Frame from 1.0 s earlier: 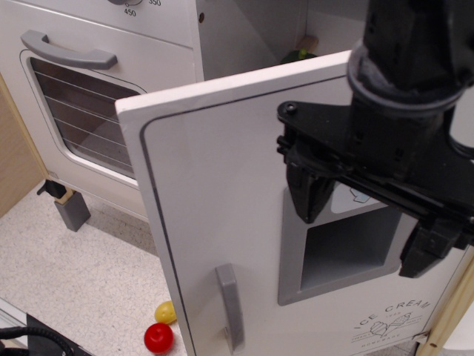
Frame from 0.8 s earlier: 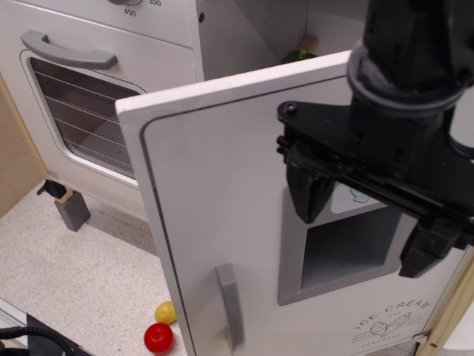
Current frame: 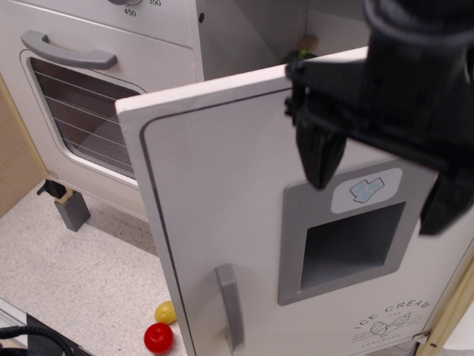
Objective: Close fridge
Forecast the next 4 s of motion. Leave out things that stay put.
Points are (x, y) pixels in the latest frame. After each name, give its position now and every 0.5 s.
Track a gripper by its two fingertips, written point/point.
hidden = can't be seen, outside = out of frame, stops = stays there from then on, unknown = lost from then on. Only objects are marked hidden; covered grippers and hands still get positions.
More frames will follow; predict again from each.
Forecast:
white toy fridge door: (320, 234) (319, 230) (315, 212) (316, 187) (320, 171) (327, 159) (332, 151) (338, 143) (338, 142)
black two-finger gripper: (319, 188)/(428, 234) (321, 168)/(430, 207) (307, 119)/(411, 142) (290, 88)/(383, 105) (273, 78)/(358, 94) (255, 80)/(330, 97) (250, 74)/(321, 88) (250, 68)/(320, 78) (240, 80)/(310, 93)

